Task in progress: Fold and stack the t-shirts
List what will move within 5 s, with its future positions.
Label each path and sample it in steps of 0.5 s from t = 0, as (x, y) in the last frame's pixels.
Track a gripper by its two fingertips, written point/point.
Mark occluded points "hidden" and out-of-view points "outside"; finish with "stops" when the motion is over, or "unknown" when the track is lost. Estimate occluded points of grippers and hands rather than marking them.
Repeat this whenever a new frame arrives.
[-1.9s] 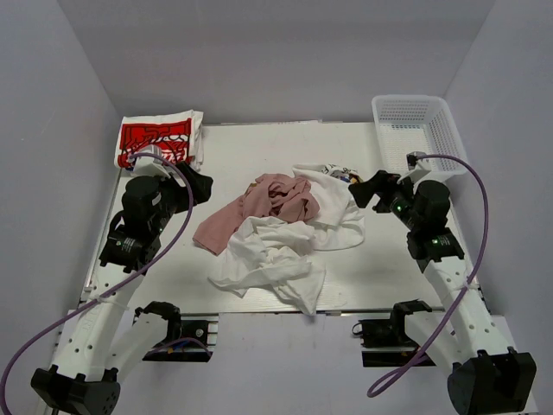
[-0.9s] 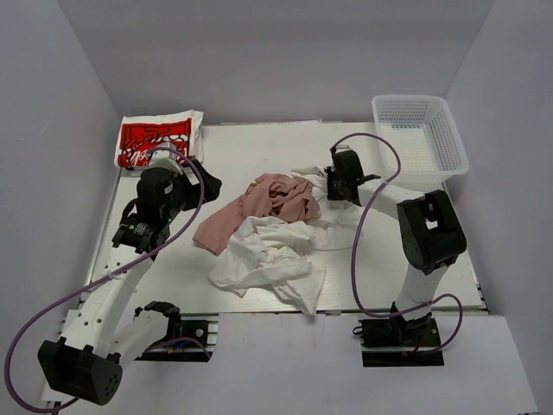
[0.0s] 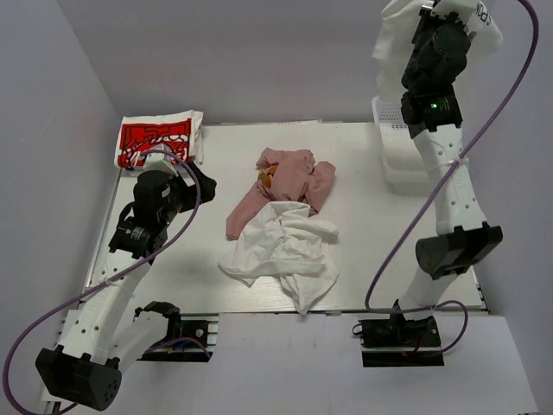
white t-shirt with cartoon print: (429, 52) (432, 116) (420, 143) (420, 144) (420, 144) (420, 144) (420, 144) (420, 144) (420, 144) (420, 144) hidden
plain white t-shirt: (283, 252) (283, 252) (283, 252) (283, 252) (286, 236) (288, 219) (290, 202) (353, 119) (404, 96) (421, 129) (420, 137)
robot's left gripper: (187, 190)/(214, 181) (190, 191)/(216, 182) (197, 193)/(222, 184) (195, 201)/(220, 191) (190, 210)/(215, 198) (189, 213)/(214, 200) (189, 214)/(214, 201) (195, 216)/(219, 203) (199, 202)/(224, 189) (207, 208)/(232, 197) (209, 215)/(234, 206)
robot's right gripper: (446, 8)/(448, 8) (446, 70)/(447, 70) (399, 133)/(425, 134) (310, 138)/(337, 129) (282, 271)/(303, 255) (290, 253)/(290, 252) (301, 184)/(305, 183) (364, 75)/(369, 76) (450, 46)/(454, 46) (416, 135)/(433, 138) (386, 85)/(416, 87)

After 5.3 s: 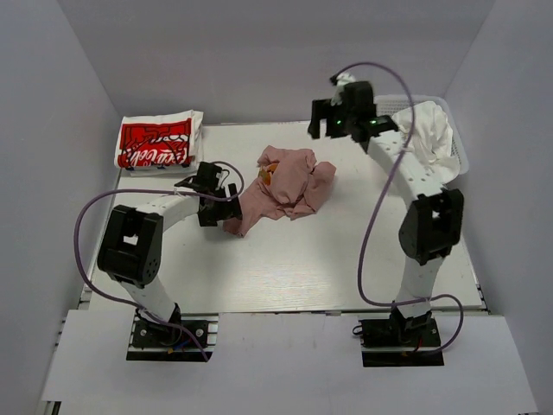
pink t-shirt with pixel print: (283, 187) (285, 186) (281, 155) (285, 175) (290, 197) (294, 219) (295, 217) (295, 212) (296, 199) stops
robot's left gripper: (218, 224)/(241, 218) (239, 217)/(239, 217) (201, 146)/(201, 146) (79, 129)/(79, 129) (125, 135)/(125, 135) (168, 209)/(194, 193) (205, 191)/(231, 182) (217, 202)/(241, 196) (229, 231)/(254, 225) (196, 235)/(222, 221) (180, 249)/(198, 236)
robot's right gripper: (310, 130)/(334, 126) (296, 160)/(296, 160) (341, 105)/(341, 105) (471, 83)/(471, 83) (397, 101)/(397, 101) (319, 172)/(345, 169) (333, 220)/(359, 221) (329, 211)/(354, 213) (324, 168)/(347, 168) (334, 175)/(361, 177) (341, 222)/(367, 227)

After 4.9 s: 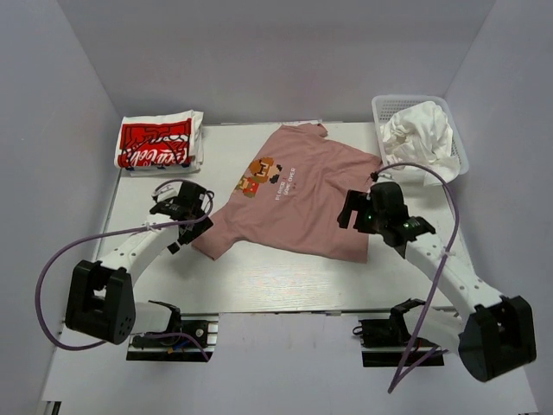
pink t-shirt with pixel print: (299, 196) (299, 196) (299, 196) (299, 195) (277, 173) (269, 215) (255, 256) (277, 238) (278, 242) (278, 240) (280, 202)
robot's left gripper: (179, 246)/(201, 230) (191, 248)/(202, 240) (205, 242)/(205, 242) (208, 223)/(208, 223) (168, 130)/(168, 130) outside (50, 77)/(50, 77) (204, 140)/(223, 134) (200, 161)/(225, 153) (205, 202)/(229, 196) (215, 161)/(238, 156)
robot's right gripper: (339, 218)/(365, 222) (343, 237)/(369, 242) (342, 253)/(368, 259) (355, 244)/(355, 244) (376, 138)/(376, 138) (473, 122)/(473, 122) (430, 111)/(430, 111) (343, 163)/(366, 168) (337, 171)/(363, 175) (335, 205)/(360, 207) (326, 165)/(349, 166)

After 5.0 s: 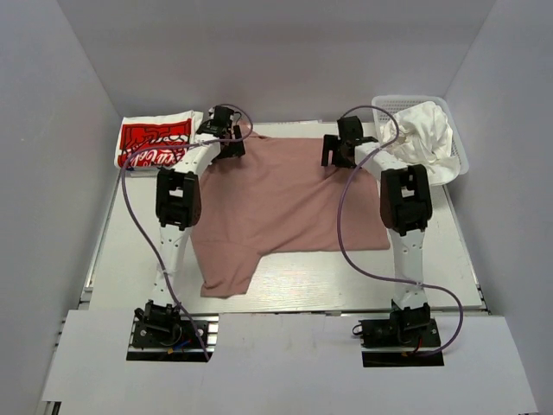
robot's left gripper: (215, 161)/(238, 156) (218, 145)/(242, 141) (193, 253)/(217, 238) (201, 295)/(220, 276) (212, 285)/(216, 282) (210, 283)/(218, 276) (215, 279)/(215, 279) (208, 293)/(208, 293) (209, 296)/(209, 296) (209, 297)/(209, 297) (214, 277)/(214, 277)
robot's right gripper: (326, 165)/(349, 166) (320, 149)/(344, 145) (335, 206)/(359, 210) (341, 197)/(365, 205) (344, 203)/(369, 211) (346, 206)/(370, 214) (348, 208)/(372, 216) (361, 225)/(386, 237) (373, 245)/(388, 254) (383, 257)/(383, 257) (378, 260)/(378, 260)

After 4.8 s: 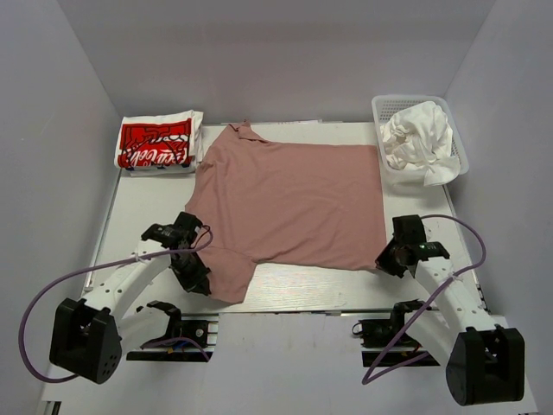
pink t-shirt with pixel print: (280, 209) (282, 199) (284, 186) (284, 181) (284, 181) (284, 181) (278, 206) (273, 222) (271, 227) stops
robot's left gripper: (209, 293)/(209, 293) (230, 229)/(230, 229) (224, 174)/(224, 174) (216, 165)/(216, 165) (210, 171)/(231, 156) (205, 214)/(226, 200) (196, 236)/(217, 220) (185, 254)/(208, 235) (201, 251)/(225, 235) (216, 206)/(238, 193) (215, 186)/(239, 174)
robot's right gripper: (379, 266)/(379, 266) (375, 230)/(375, 230) (376, 192)/(376, 192) (380, 186)/(380, 186) (358, 171)/(382, 182) (338, 202)/(361, 211) (343, 220)/(366, 229) (348, 225)/(373, 232) (345, 228)/(370, 234) (346, 222)/(371, 228) (349, 218)/(375, 224)

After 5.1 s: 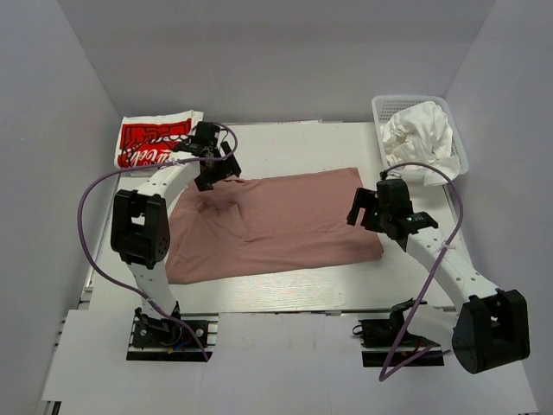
pink t-shirt with pixel print: (271, 227) (271, 227) (271, 227) (271, 227) (271, 227) (271, 227) (271, 227) (272, 228) (273, 235) (274, 240) (274, 240)
robot's left gripper: (213, 187)/(237, 175) (210, 152)/(232, 145) (211, 157)/(228, 153) (216, 160)/(221, 159) (217, 163)/(217, 163) (216, 164)/(216, 164) (214, 160)/(214, 160) (205, 174)/(205, 174) (197, 211)/(197, 211) (196, 259)/(214, 249) (201, 243)/(226, 230)
robot's right gripper: (349, 217)/(375, 223) (344, 200)/(370, 205) (343, 196)/(369, 201) (343, 180)/(369, 185) (340, 159)/(364, 165) (343, 165)/(364, 169) (354, 172)/(356, 173) (362, 175)/(362, 175) (368, 181)/(368, 181) (368, 206)/(383, 210) (358, 198)/(384, 206)

